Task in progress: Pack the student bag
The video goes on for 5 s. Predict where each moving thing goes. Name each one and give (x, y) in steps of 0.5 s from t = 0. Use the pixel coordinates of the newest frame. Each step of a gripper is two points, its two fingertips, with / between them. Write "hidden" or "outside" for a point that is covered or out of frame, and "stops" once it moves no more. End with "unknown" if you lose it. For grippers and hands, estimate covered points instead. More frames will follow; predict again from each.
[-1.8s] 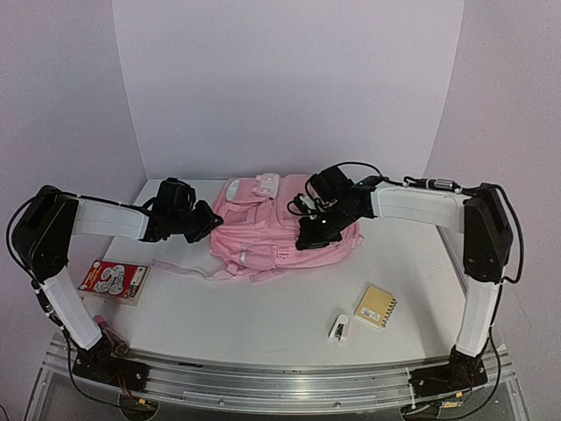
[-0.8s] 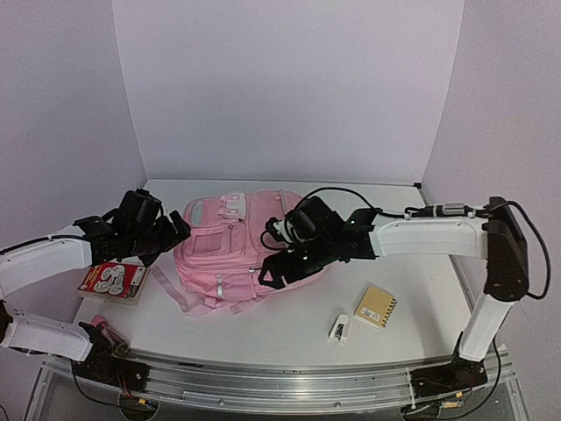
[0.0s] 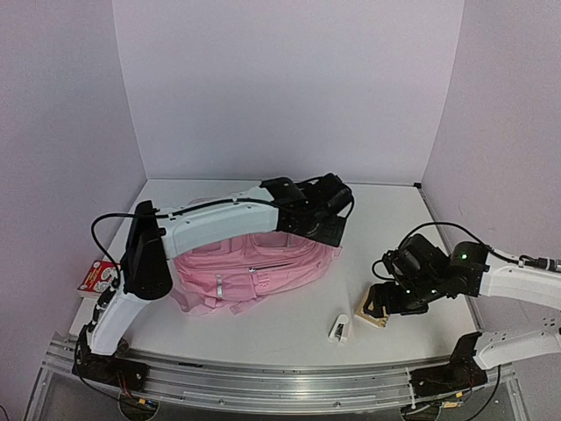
white stapler: (339, 328) (339, 328) (339, 328) (339, 328) (340, 326) (340, 324) (302, 256) hidden hidden hidden hidden
robot's left gripper: (296, 222)/(332, 232) (284, 230)/(307, 238) (293, 233)/(295, 233) (257, 197)/(260, 197) (257, 198)/(260, 198) (257, 198)/(259, 198) (255, 197)/(257, 197) (254, 197)/(256, 196) (252, 199)/(254, 198) (253, 199)/(255, 199) (273, 222)/(307, 225)
robot's right gripper: (364, 309)/(395, 307) (365, 311)/(396, 309) (354, 321)/(380, 317) (334, 335)/(355, 331) (340, 342)/(354, 338) (349, 334)/(352, 333) (309, 254)/(312, 253) (258, 234)/(273, 235) (350, 254)/(382, 259) (389, 306)/(423, 317) (373, 296)/(405, 307)

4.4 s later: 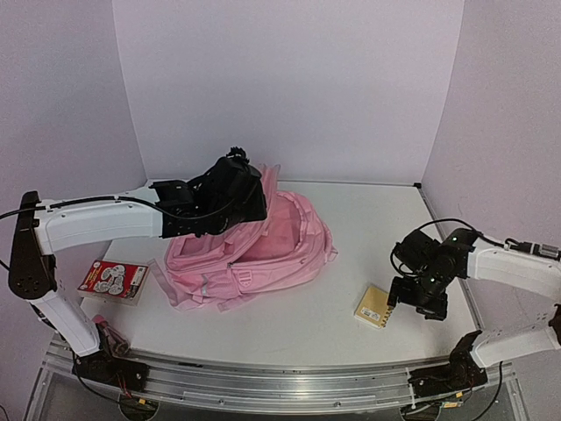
pink backpack: (248, 245) (247, 245) (247, 245) (246, 246) (246, 246) (246, 246) (246, 246) (245, 245) (241, 244) (237, 243) (237, 242)
yellow spiral notebook: (375, 306) (376, 306) (377, 307) (372, 305) (363, 301) (364, 298) (375, 283) (370, 269) (347, 248) (311, 219) hidden
robot's left gripper: (253, 199)/(255, 199) (258, 210)/(282, 210) (326, 257)/(348, 261) (346, 298)/(354, 299) (348, 296)/(349, 296) (348, 298)/(349, 298) (327, 240)/(360, 252) (281, 208)/(316, 225) (284, 218)/(286, 219) (257, 180)/(260, 180) (253, 177)/(256, 177)
robot's right gripper: (390, 305)/(424, 315) (378, 298)/(411, 310) (376, 306)/(403, 318) (370, 292)/(389, 308) (362, 292)/(373, 302) (361, 302)/(362, 303) (375, 284)/(377, 285) (366, 270)/(367, 271) (348, 255)/(350, 256) (289, 213)/(291, 215) (240, 210)/(251, 221)

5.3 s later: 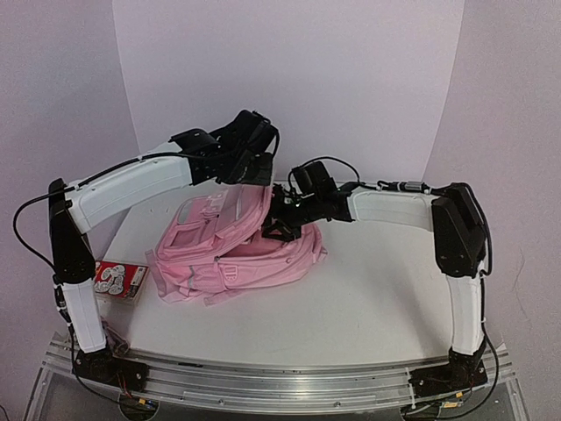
robot's left gripper: (255, 169)/(256, 170) (213, 193)/(253, 191) (106, 273)/(137, 252) (106, 317)/(134, 295) (103, 335)/(123, 313) (115, 343)/(130, 316) (118, 344)/(131, 321) (130, 316)/(143, 292) (123, 300)/(142, 267) (111, 335)/(127, 304) (83, 315)/(89, 284)
robot's right gripper: (249, 224)/(263, 235) (282, 229)/(302, 241) (299, 245)/(321, 252) (300, 255)/(323, 261) (313, 256)/(335, 263) (318, 249)/(340, 256) (324, 246)/(346, 253) (323, 247)/(344, 255) (312, 250)/(332, 260) (311, 253)/(330, 263) (311, 249)/(331, 258)

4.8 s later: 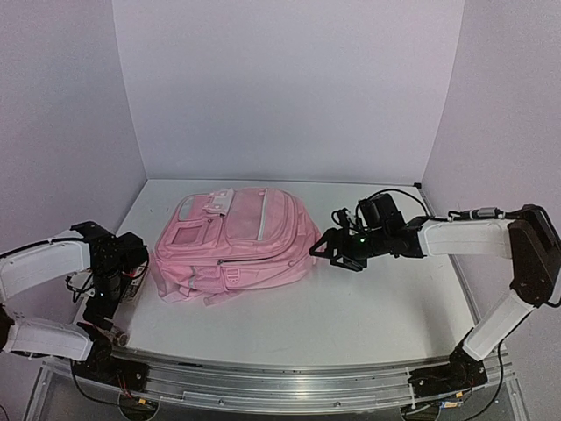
pencil tube with pink cap: (107, 330) (110, 328) (113, 325) (121, 324) (141, 323) (156, 324) (163, 327) (171, 329) (185, 321) (221, 298) (272, 286)
robot's left gripper: (102, 328)/(117, 296) (80, 326)/(88, 298) (85, 331)/(92, 304) (105, 330)/(106, 307) (121, 327)/(130, 305) (148, 319)/(169, 297) (152, 303)/(188, 289) (149, 336)/(179, 331) (173, 327)/(188, 326) (210, 298)/(227, 303) (271, 281)/(282, 290)
robot's right gripper: (311, 252)/(330, 261) (313, 243)/(332, 252) (318, 240)/(338, 249) (326, 232)/(347, 239) (323, 235)/(344, 244) (324, 242)/(345, 252) (320, 248)/(340, 257) (317, 251)/(336, 260) (319, 249)/(338, 257) (312, 249)/(325, 258) (294, 263)/(301, 263)

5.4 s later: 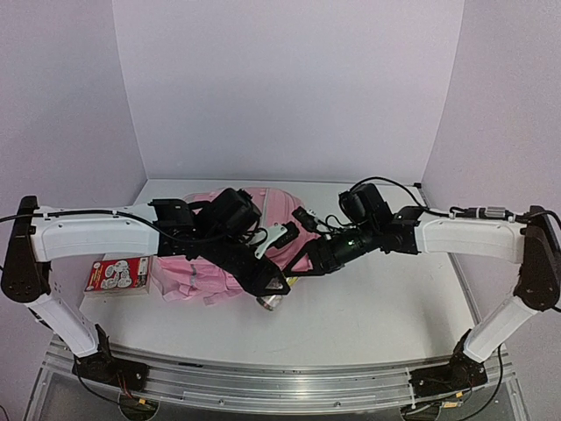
white stapler: hidden hidden hidden hidden (263, 222) (263, 222) (272, 222) (281, 221) hidden hidden hidden
pencil tube with pink cap: (283, 285) (295, 279) (327, 263) (345, 253) (295, 225) (257, 207) (256, 222) (257, 236) (256, 237) (253, 240) (249, 246)
robot's left gripper: (277, 282)/(287, 292) (275, 266)/(295, 287) (288, 187)/(327, 203) (263, 216)/(283, 228) (253, 197)/(256, 198) (246, 190)/(250, 190) (246, 191)/(250, 191) (250, 196)/(254, 196) (252, 198)/(256, 198) (248, 190)/(251, 190) (252, 200)/(256, 200)
robot's right gripper: (285, 273)/(295, 272) (295, 269)/(302, 268) (344, 246)/(355, 248) (345, 246)/(356, 248) (308, 219)/(319, 224) (247, 196)/(254, 204) (254, 194)/(275, 204) (267, 217)/(287, 223) (268, 240)/(283, 241) (239, 221)/(247, 223) (252, 225)/(274, 225)

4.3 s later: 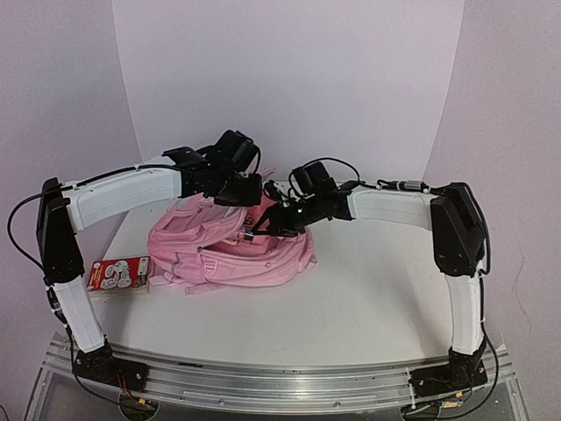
white stapler: hidden hidden hidden hidden (272, 225) (266, 220) (256, 212) (248, 206) stops
yellow spiral notebook: (231, 230) (236, 228) stops
pencil tube with pink cap: (255, 238) (251, 244) (246, 250) (245, 253) (245, 253) (245, 252) (246, 251) (246, 250) (246, 250) (245, 250) (233, 249)
robot's left gripper: (252, 197)/(256, 197) (250, 191)/(253, 191) (254, 201)/(257, 201) (254, 202)/(257, 201) (253, 200)/(256, 200) (240, 182)/(244, 182) (232, 181)/(235, 180) stops
robot's right gripper: (254, 233)/(264, 234) (239, 221)/(256, 224) (272, 225)/(296, 228) (261, 228)/(274, 232) (264, 228)/(271, 229) (244, 184)/(251, 186) (229, 197)/(249, 202) (244, 204)/(270, 205) (258, 245)/(276, 241) (256, 256)/(266, 253) (250, 251)/(256, 251)

